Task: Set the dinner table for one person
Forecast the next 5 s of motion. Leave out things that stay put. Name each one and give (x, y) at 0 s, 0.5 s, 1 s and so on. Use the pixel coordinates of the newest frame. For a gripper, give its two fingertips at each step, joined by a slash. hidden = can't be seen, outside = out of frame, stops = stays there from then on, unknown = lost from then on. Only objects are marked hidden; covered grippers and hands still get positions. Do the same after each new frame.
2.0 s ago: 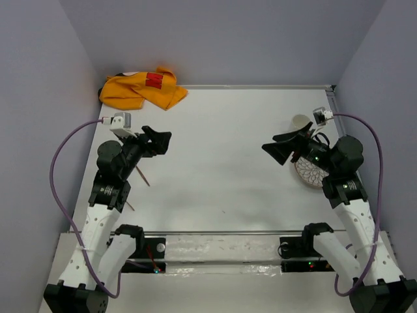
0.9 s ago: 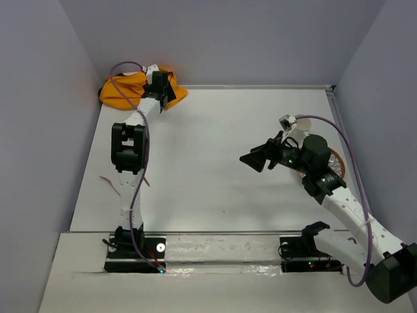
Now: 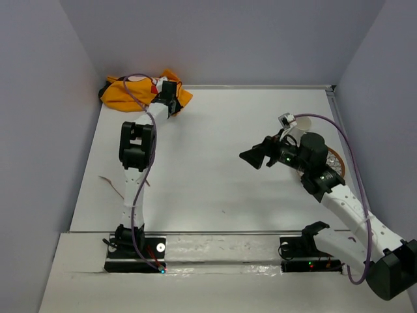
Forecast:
orange Mickey Mouse placemat: (145, 93) (149, 94) (149, 94) (187, 125) (205, 136) stops
robot's left gripper: (177, 109)/(177, 109) (160, 116)/(168, 110) (173, 110)/(173, 110) (213, 156)/(213, 156) (210, 152)/(221, 146) (170, 118)/(181, 109) (151, 99)/(166, 91) (157, 97)/(169, 92) (154, 98)/(165, 95) (157, 100)/(161, 99) (159, 101)/(159, 101)
robot's right gripper: (239, 154)/(250, 148) (241, 155)/(252, 149) (240, 156)/(251, 149) (237, 147)/(249, 145) (249, 141)/(258, 141) (246, 137)/(256, 139) (250, 137)/(250, 137) (251, 139)/(251, 139) (252, 139)/(252, 139) (252, 137)/(252, 137) (256, 133)/(256, 133)

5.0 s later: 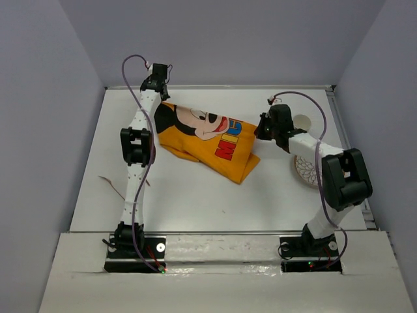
orange Mickey Mouse placemat: (207, 138) (210, 101) (194, 99) (200, 88) (206, 85) (211, 116) (220, 130) (222, 134) (222, 135) (222, 135) (223, 140)
robot's left gripper: (159, 100)/(159, 100) (166, 49)/(166, 49) (131, 51)/(131, 51) (154, 91)/(154, 91) (135, 25)/(135, 25) (154, 140)/(156, 139) (154, 161)/(156, 160) (148, 155)/(155, 149) (151, 155)/(156, 151) (155, 149)/(155, 149) (161, 163)/(161, 163)
robot's right gripper: (256, 132)/(256, 132) (269, 115)/(269, 115) (272, 113)/(272, 113) (270, 99)/(270, 99) (284, 44)/(284, 44) (267, 137)/(267, 137) (275, 161)/(275, 161) (273, 148)/(290, 152) (262, 159)/(276, 160) (260, 159)/(273, 159) (258, 161)/(271, 162)

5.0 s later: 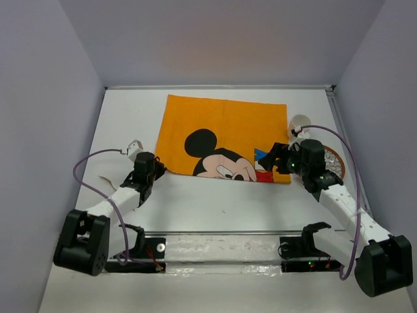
orange Mickey Mouse placemat: (223, 140) (221, 144) stops
robot's left gripper: (161, 164)/(161, 164) (158, 178)/(158, 178) (158, 181)/(158, 181) (149, 173)/(157, 167) (156, 140)/(165, 137) (158, 136)/(170, 137) (158, 138)/(171, 140) (159, 139)/(172, 141) (161, 142)/(175, 146) (163, 147)/(176, 151) (163, 147)/(176, 152)
robot's right gripper: (258, 161)/(271, 162) (264, 158)/(279, 160) (267, 156)/(283, 158) (276, 167)/(284, 170) (275, 180)/(280, 183) (277, 181)/(283, 186) (278, 184)/(279, 185) (274, 180)/(288, 194) (321, 166)/(330, 178) (340, 177)/(349, 197) (331, 179)/(335, 194)

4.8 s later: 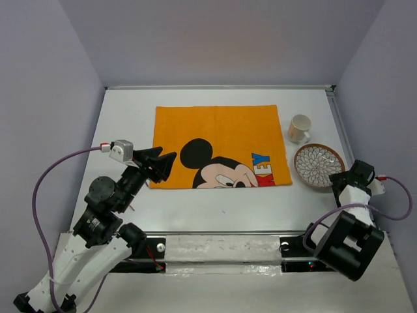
flower-patterned plate: (319, 166) (319, 159) (333, 160) (298, 119) (234, 133) (220, 141) (216, 145) stops
robot's left gripper: (162, 147)/(176, 152) (163, 146)/(176, 151) (164, 146)/(178, 150) (156, 142)/(171, 145) (142, 139)/(164, 139) (142, 139)/(164, 139) (142, 138)/(164, 138) (143, 138)/(165, 139) stops
robot's right gripper: (334, 182)/(340, 201) (330, 179)/(330, 179) (345, 181)/(345, 181) (326, 124)/(326, 124) (245, 137)/(245, 137) (238, 140)/(238, 140) (228, 143)/(239, 150) (260, 119)/(272, 121) (304, 131)/(316, 136) (305, 128)/(314, 132) (309, 112)/(319, 117)

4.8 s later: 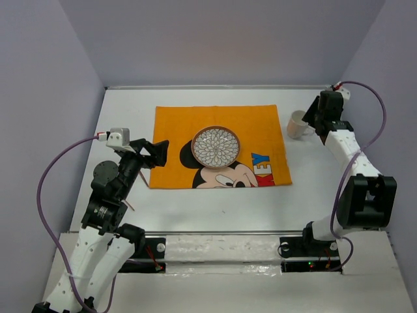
white mug: (298, 125) (298, 121) (291, 115) (265, 105) (266, 112) stops
copper knife: (137, 168) (137, 168) (137, 168) (137, 168) (137, 168) (137, 168) (137, 168) (137, 168) hidden (134, 169) (145, 140)
robot's left gripper: (146, 139)/(167, 140) (146, 139)/(167, 140) (147, 138)/(168, 140) (145, 137)/(167, 139) (144, 137)/(166, 138) (133, 137)/(156, 135) (95, 147)/(117, 135) (91, 150)/(111, 136) (94, 149)/(114, 136) stops
robot's right gripper: (310, 116)/(321, 122) (310, 123)/(311, 124) (301, 108)/(301, 108) (275, 101)/(275, 101) (271, 105)/(278, 106) (242, 94)/(257, 94) (146, 168)/(157, 159) (136, 180)/(145, 170) (141, 175)/(142, 175) (141, 175)/(141, 175) (166, 140)/(167, 140)

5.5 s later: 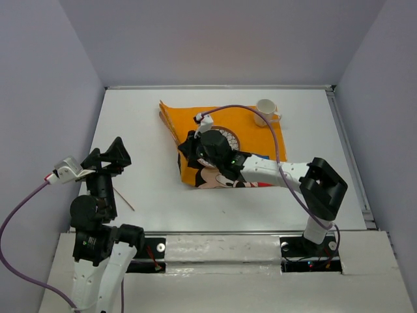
copper knife: (171, 133) (162, 126) (203, 125) (247, 135) (253, 146) stops
robot's left gripper: (97, 147)/(118, 136) (97, 147)/(118, 136) (99, 147)/(120, 137) (102, 146)/(123, 137) (104, 145)/(125, 137) (105, 145)/(126, 136) (107, 143)/(129, 135) (96, 146)/(118, 136) (93, 148)/(115, 138) (88, 152)/(109, 141) (92, 165)/(111, 150)
robot's right gripper: (179, 146)/(179, 145) (149, 126)/(149, 126) (213, 139)/(213, 139) (250, 148)/(250, 148) (255, 155)/(256, 155) (248, 154)/(262, 156) (196, 149)/(208, 146) (129, 190)/(140, 177) (121, 207)/(130, 193) (129, 197)/(129, 197) (141, 194)/(141, 194)

